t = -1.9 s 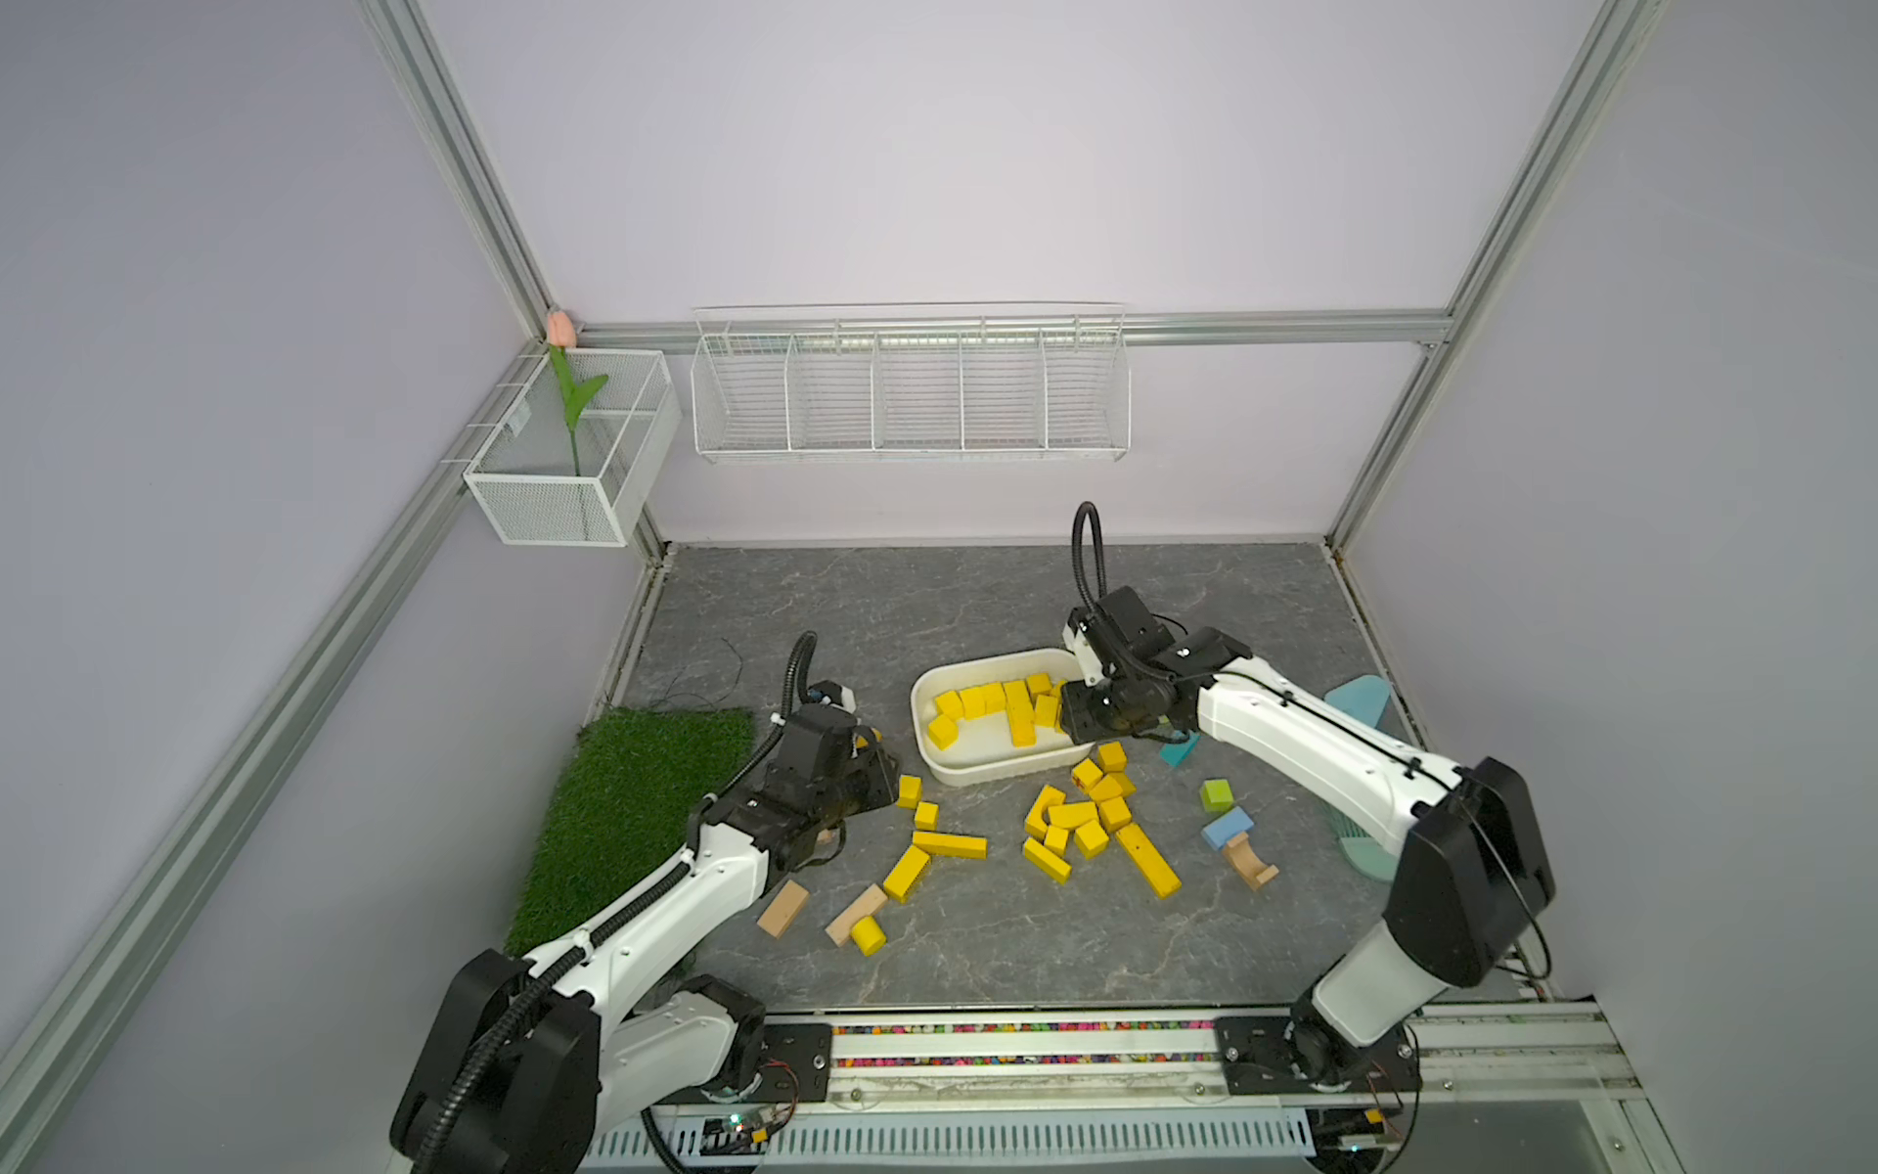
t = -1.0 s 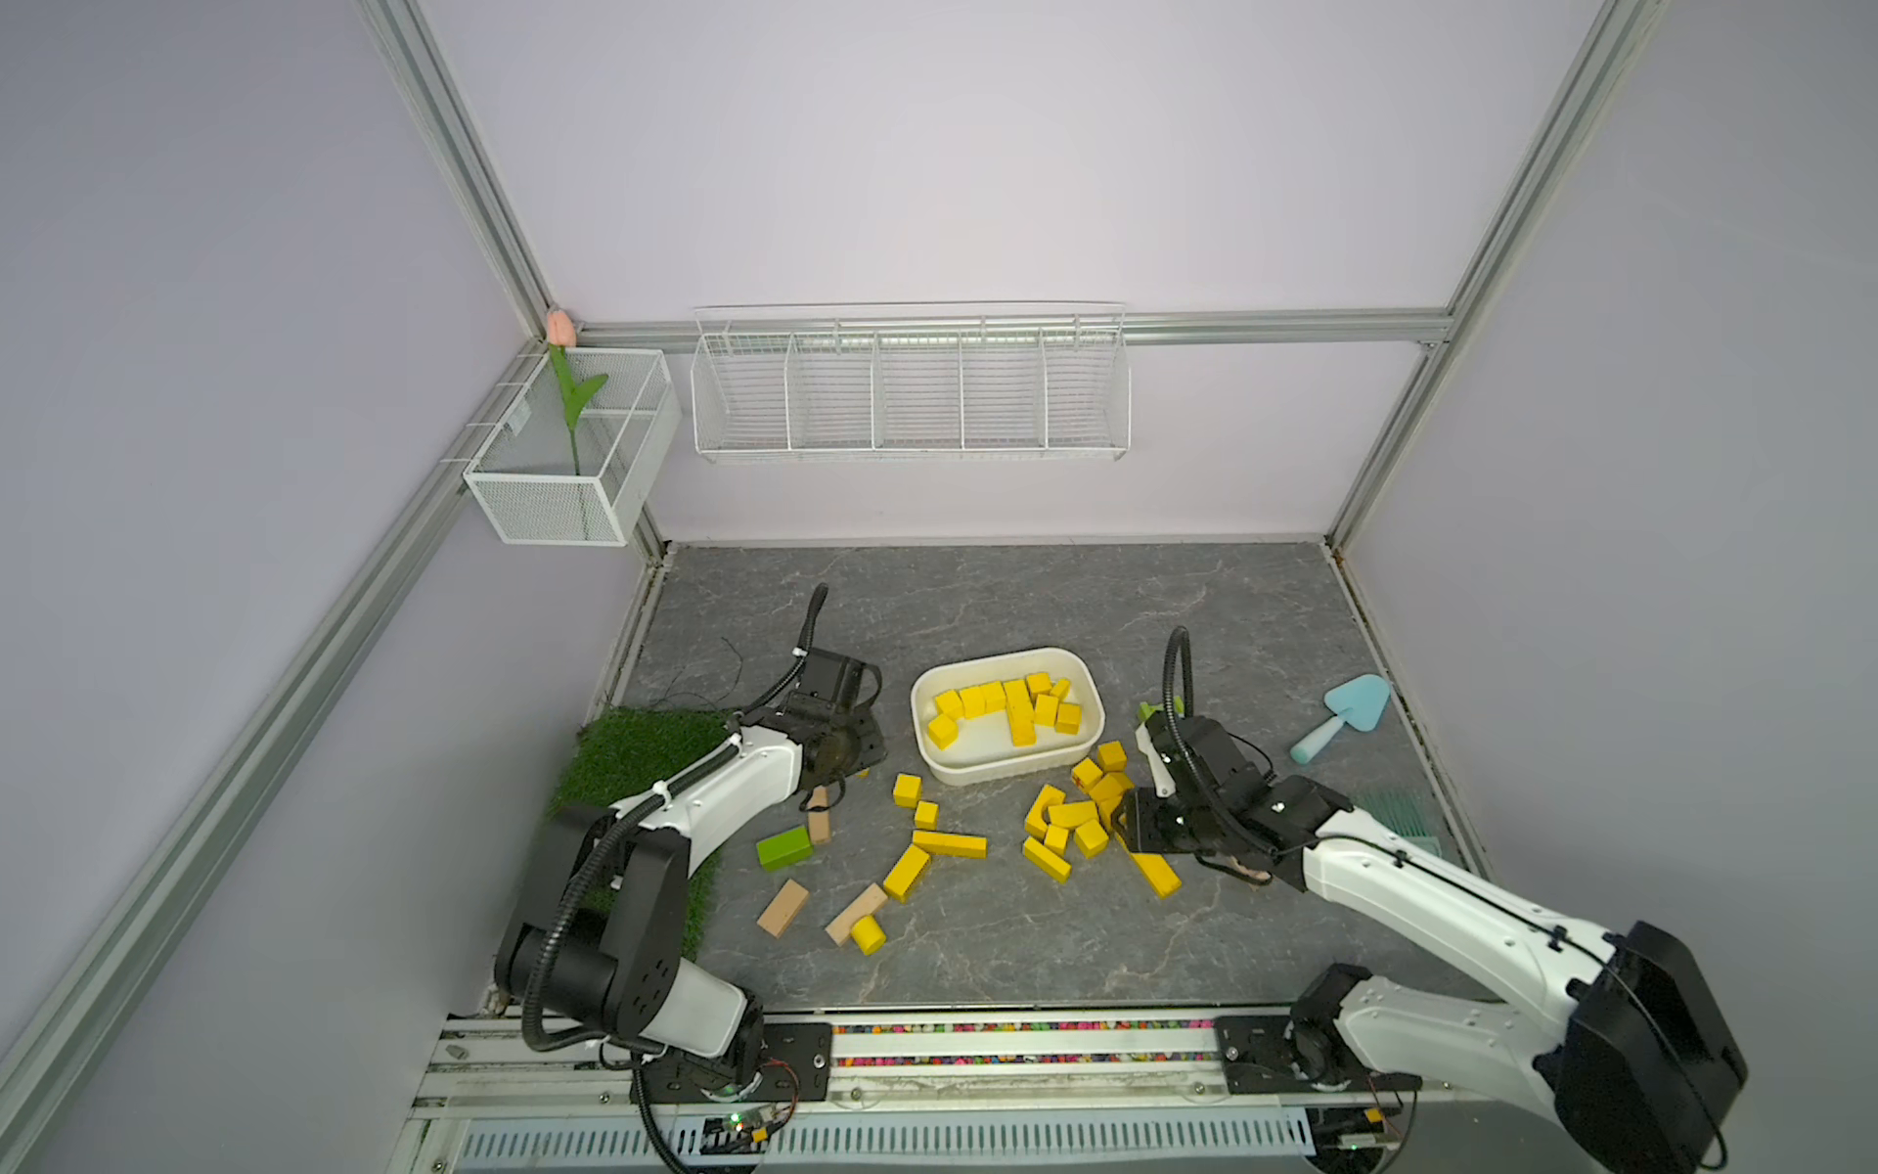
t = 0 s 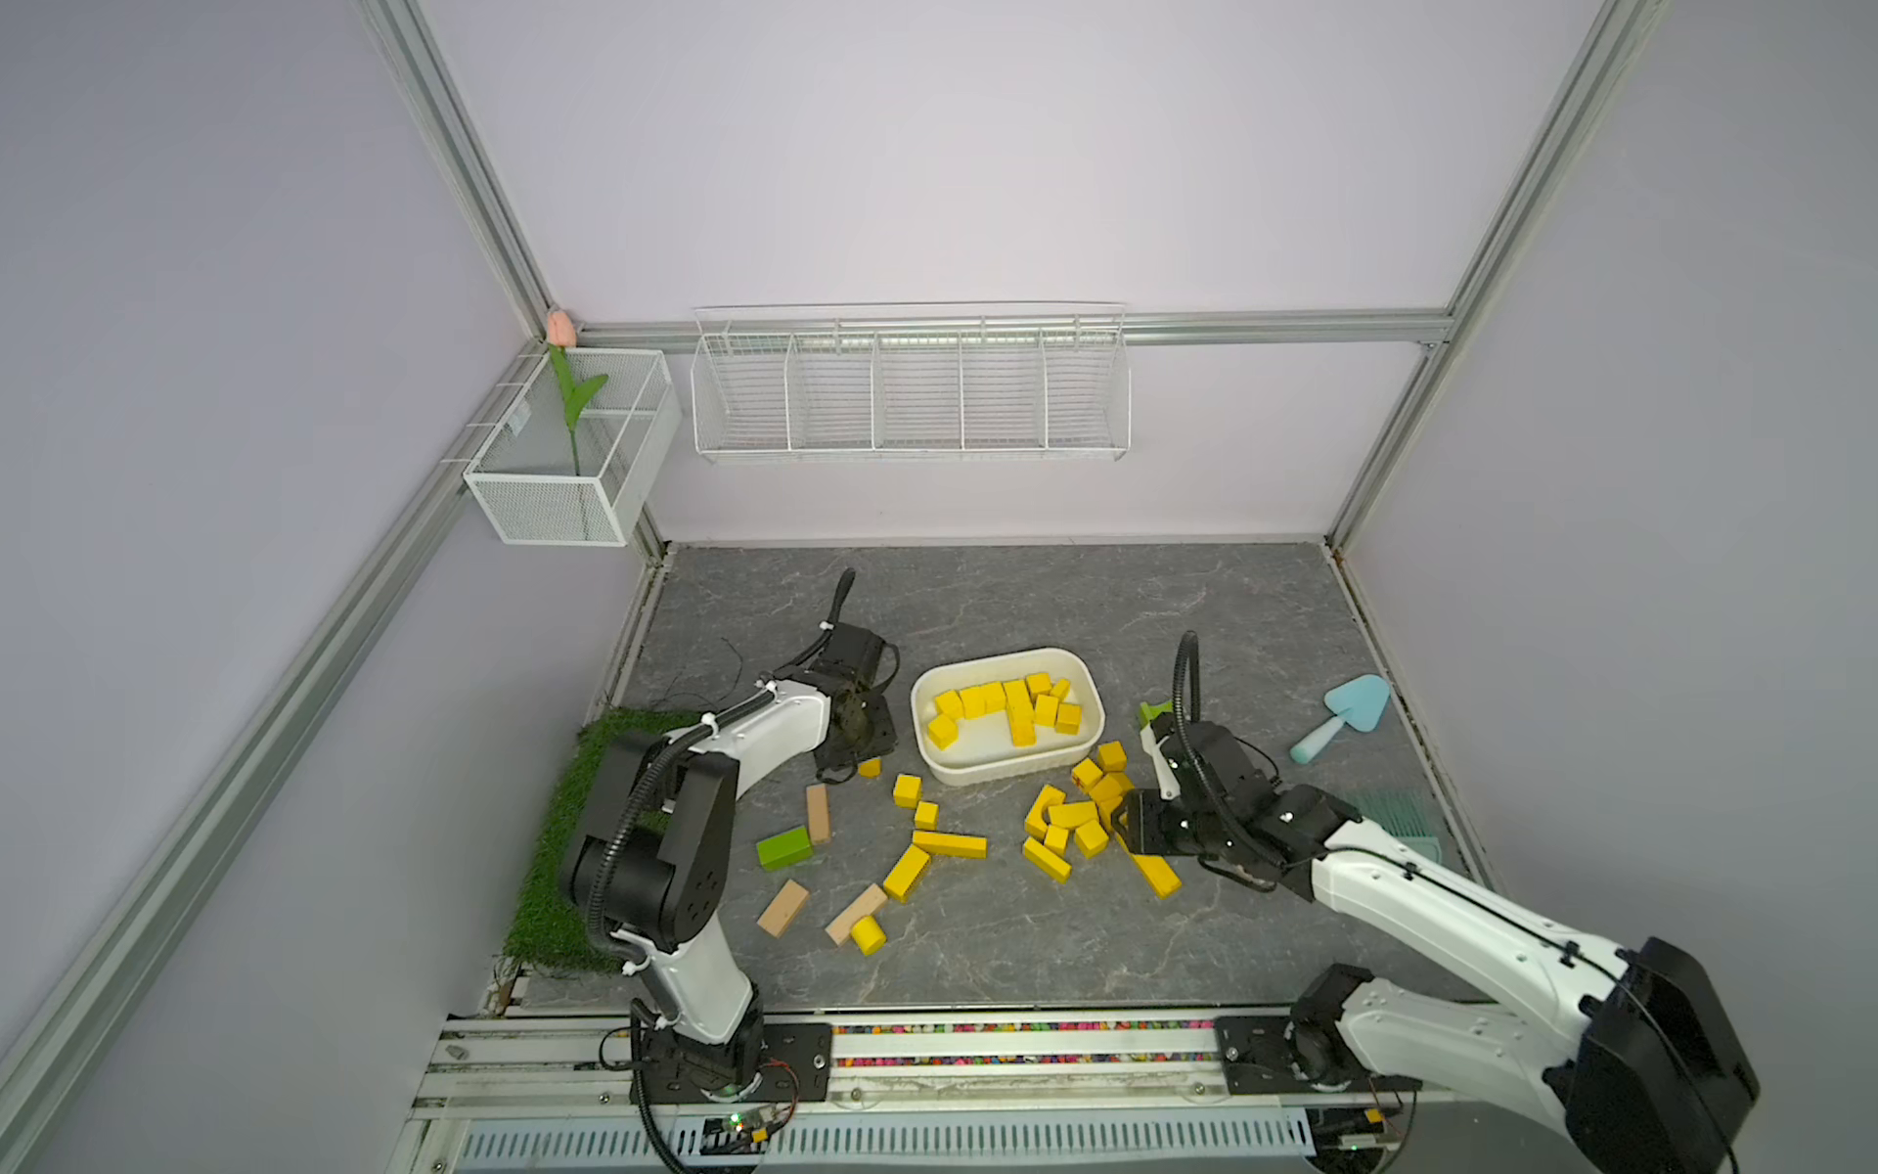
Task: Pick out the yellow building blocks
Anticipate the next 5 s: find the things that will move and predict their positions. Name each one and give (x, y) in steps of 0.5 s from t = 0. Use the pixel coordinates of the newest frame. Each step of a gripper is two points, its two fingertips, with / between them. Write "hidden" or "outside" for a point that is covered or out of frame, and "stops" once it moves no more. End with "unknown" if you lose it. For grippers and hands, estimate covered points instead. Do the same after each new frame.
robot's left gripper: (858, 752)/(883, 743) (866, 745)/(882, 739) (870, 742)/(887, 737) (864, 752)/(890, 744) (866, 755)/(885, 749) (881, 712)/(901, 708) (956, 653)/(976, 658) (982, 652)/(996, 666) (978, 697)/(984, 716) stops

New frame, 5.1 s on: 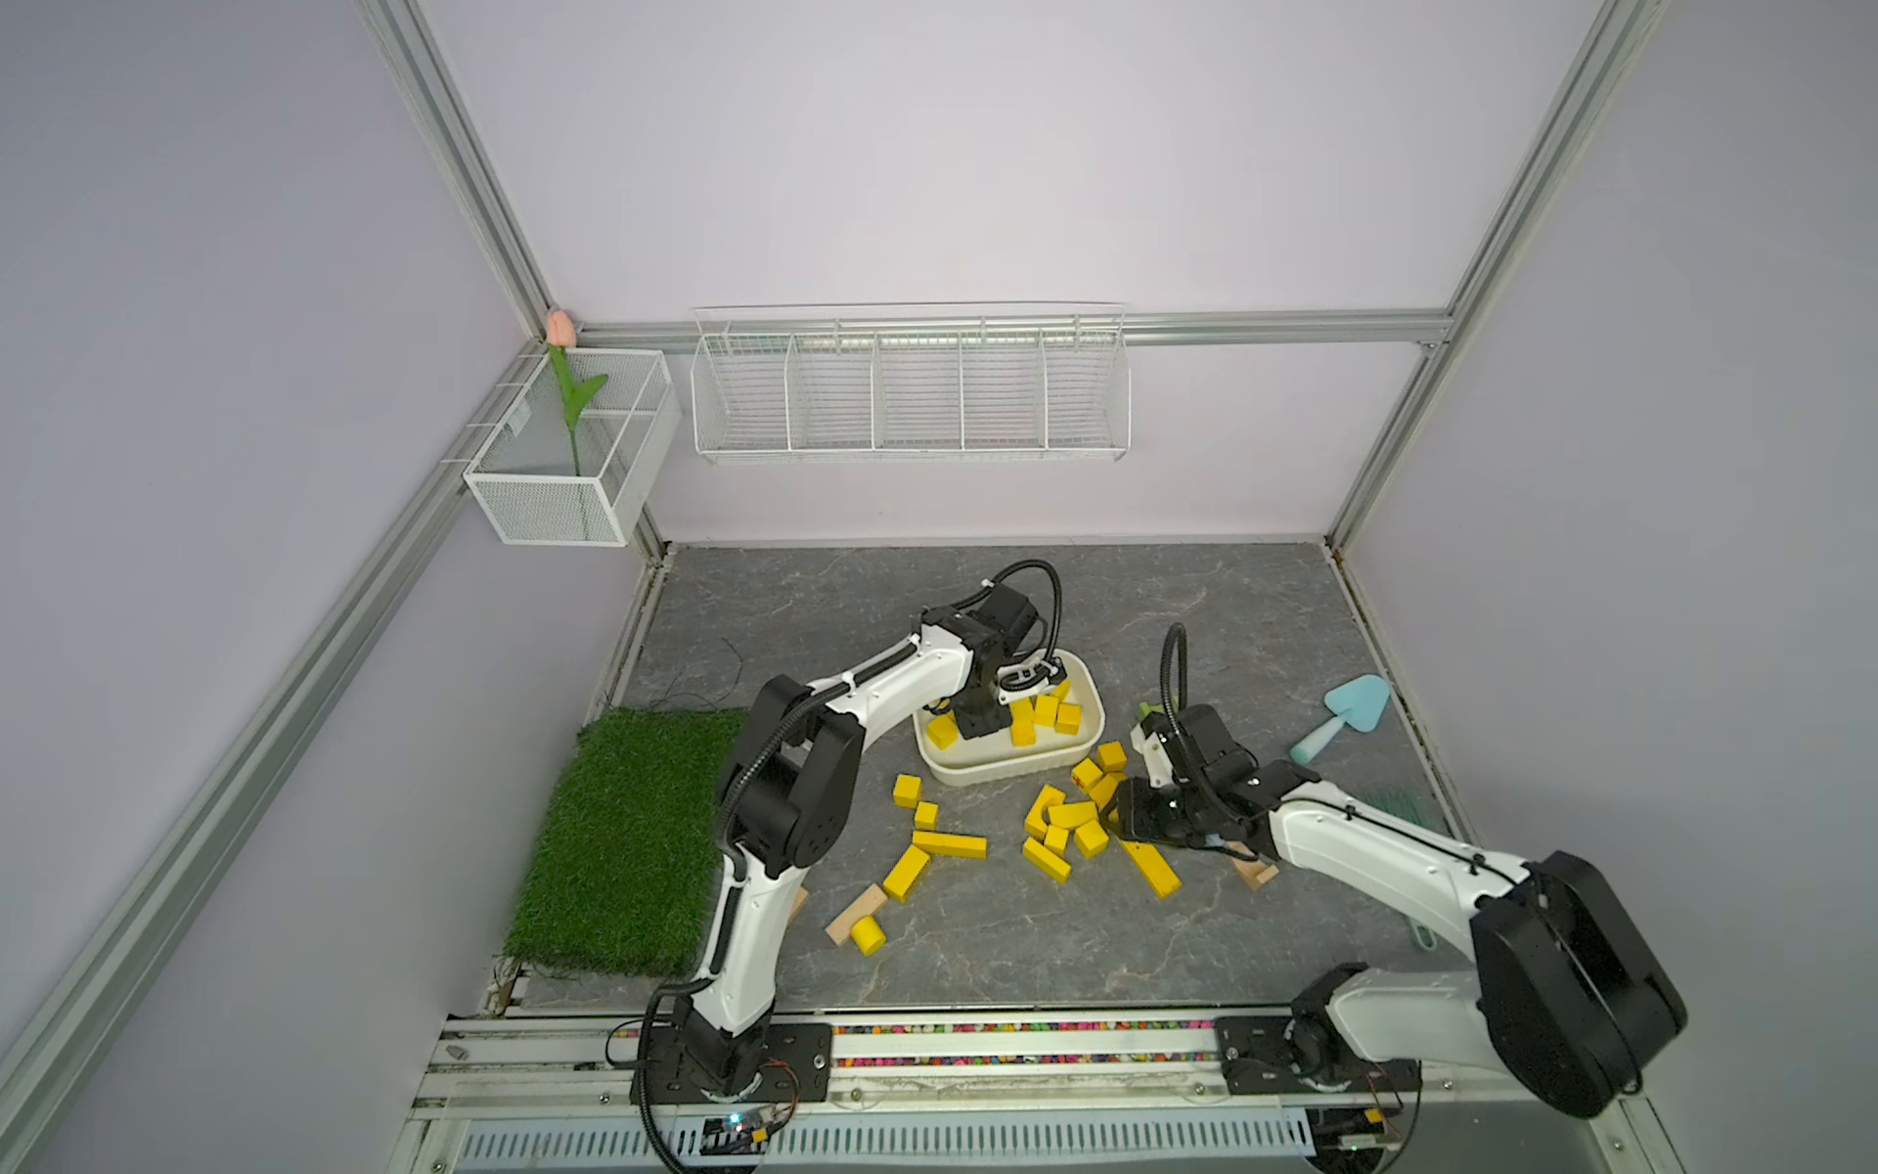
long yellow block: (1147, 860) (1147, 860) (1147, 860) (1147, 860) (1147, 860) (1146, 861) (1141, 863) (1136, 851) (1125, 792) (1071, 729) (1018, 717)
robot's left gripper: (982, 705)/(988, 726) (981, 697)/(989, 722) (978, 679)/(988, 703) (957, 719)/(976, 739) (924, 745)/(942, 758) (927, 747)/(943, 758) (928, 750)/(941, 758) stops
robot's right gripper: (1102, 817)/(1130, 821) (1103, 815)/(1130, 819) (1104, 812)/(1131, 817) (1123, 809)/(1152, 814) (1145, 852)/(1182, 853) (1136, 865)/(1168, 864) (1129, 865)/(1157, 862) (1135, 863)/(1156, 861) (1134, 827)/(1155, 827) (1031, 721)/(1049, 728) (976, 676)/(992, 689)

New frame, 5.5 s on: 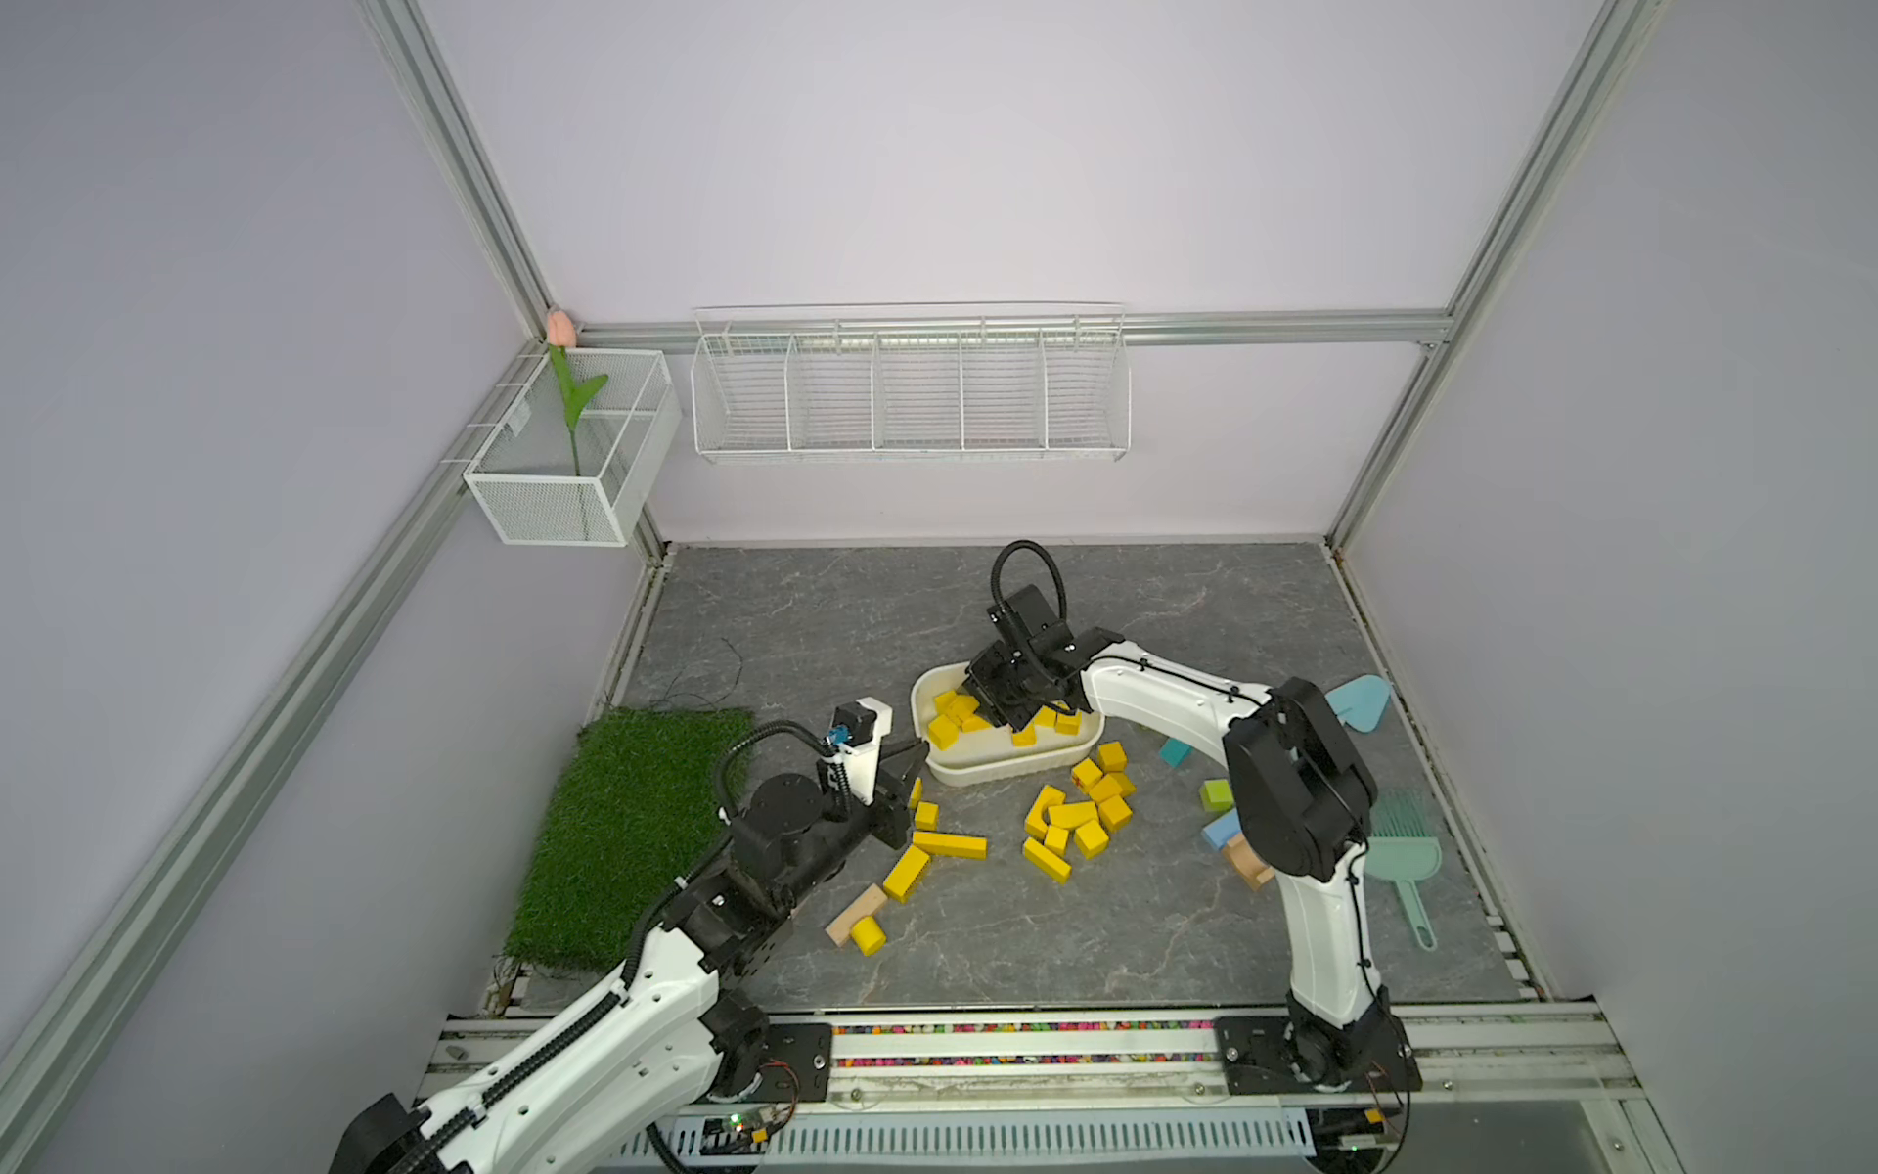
robot's left gripper: (919, 742)/(927, 747) (917, 744)/(926, 749) (917, 745)/(926, 750) (918, 746)/(926, 751) (922, 750)/(930, 754) (904, 737)/(920, 743) (869, 786)/(880, 784) (857, 861)/(879, 849) (846, 919)/(874, 901) (843, 942)/(873, 922) (849, 941)/(879, 921)
robot's right gripper: (959, 685)/(971, 700) (950, 672)/(960, 689) (935, 647)/(951, 677) (943, 664)/(962, 692) (1028, 715)/(1056, 733) (1128, 808)/(1163, 815) (1147, 837)/(1187, 847) stops

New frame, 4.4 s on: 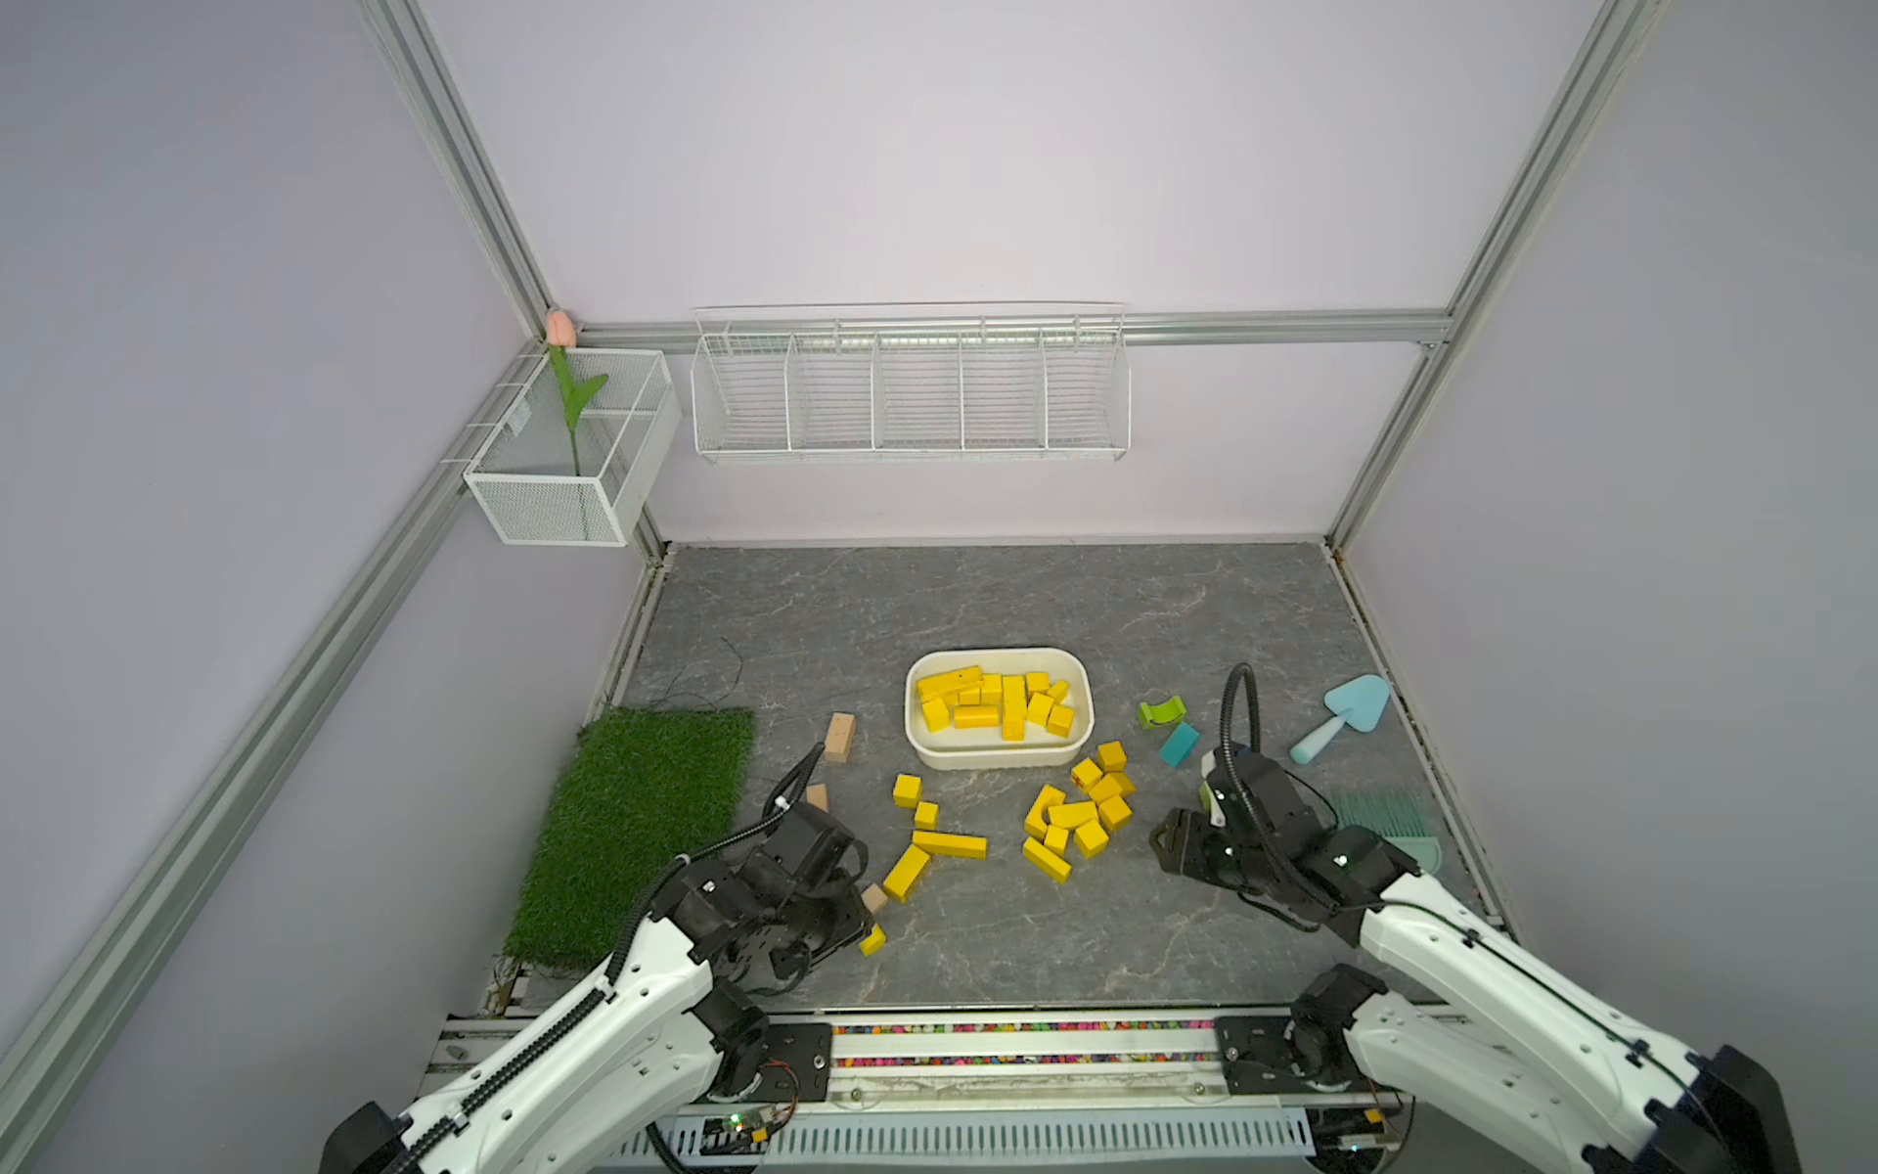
robot's left gripper: (842, 941)/(872, 922) (848, 943)/(878, 923) (852, 942)/(881, 922) (855, 943)/(884, 924) (858, 942)/(885, 925) (857, 947)/(885, 932) (864, 943)/(886, 930) (879, 899)/(900, 890) (911, 812)/(933, 807) (945, 749)/(966, 746) (1002, 709)/(1021, 706)

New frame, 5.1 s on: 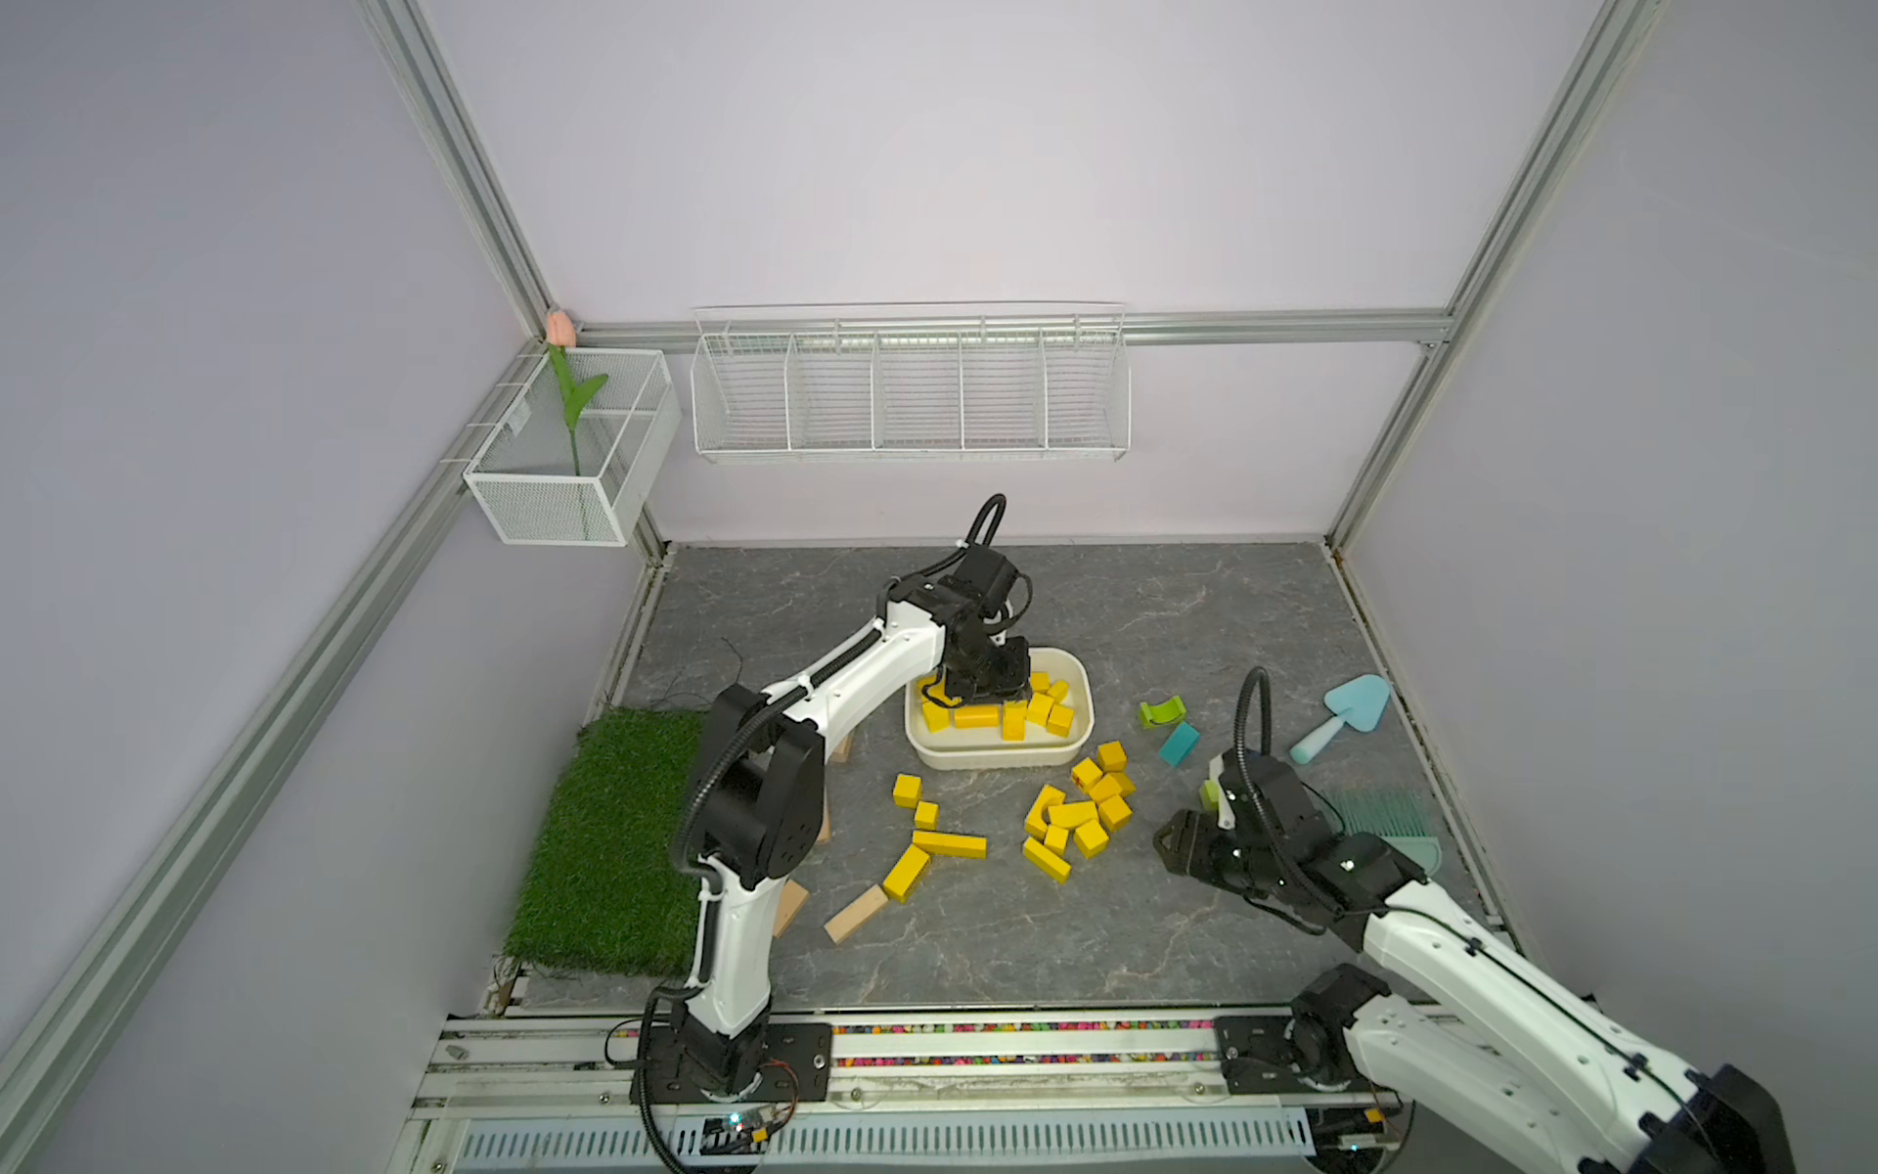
robot's left gripper: (1012, 699)/(1032, 697) (1042, 685)/(1061, 682) (1070, 696)/(1088, 693) (1069, 698)/(1087, 696) (1059, 689)/(1077, 688) (1054, 685)/(1084, 682) (1035, 640)/(1062, 637) (912, 733)/(941, 733) (828, 761)/(879, 761) (824, 758)/(890, 759) (787, 766)/(848, 748)
robot's right gripper: (1157, 836)/(1199, 851) (1159, 835)/(1200, 850) (1159, 834)/(1200, 849) (1160, 835)/(1201, 850) (1160, 836)/(1201, 851) (1160, 836)/(1201, 851) (1160, 836)/(1201, 851) (1152, 844)/(1194, 860) (1122, 818)/(1163, 832) (1110, 806)/(1152, 819) (1100, 799)/(1138, 808)

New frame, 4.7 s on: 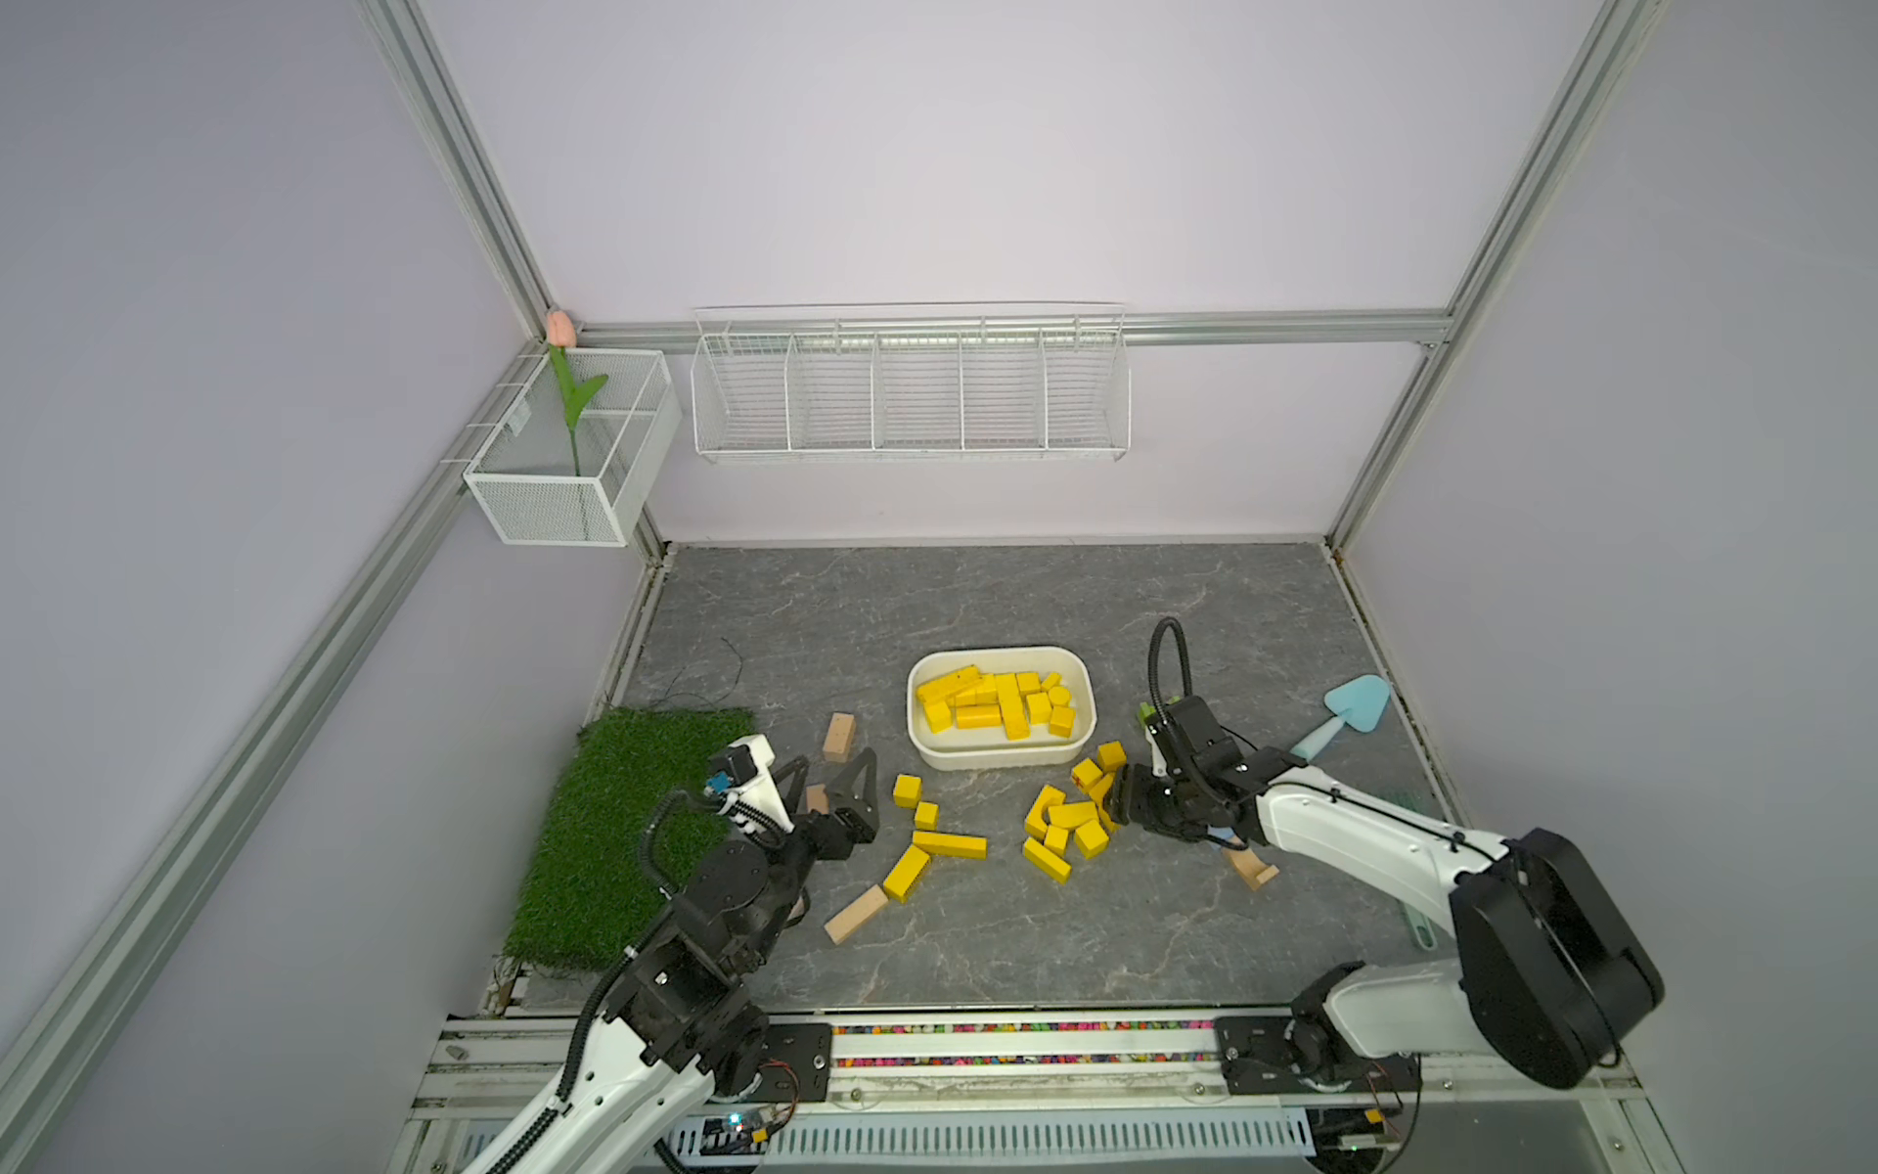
small yellow block: (1115, 810) hidden hidden hidden hidden (1112, 807) hidden hidden hidden hidden (989, 678)
robot's right gripper: (1105, 801)/(1148, 813) (1098, 800)/(1135, 808) (1094, 803)/(1122, 807) (1090, 804)/(1114, 807) (1091, 802)/(1111, 804) (1106, 796)/(1126, 798) (1075, 732)/(1095, 734) (1034, 693)/(1053, 694) (994, 675)/(1012, 676) (983, 664)/(1001, 665) (979, 653)/(998, 654)

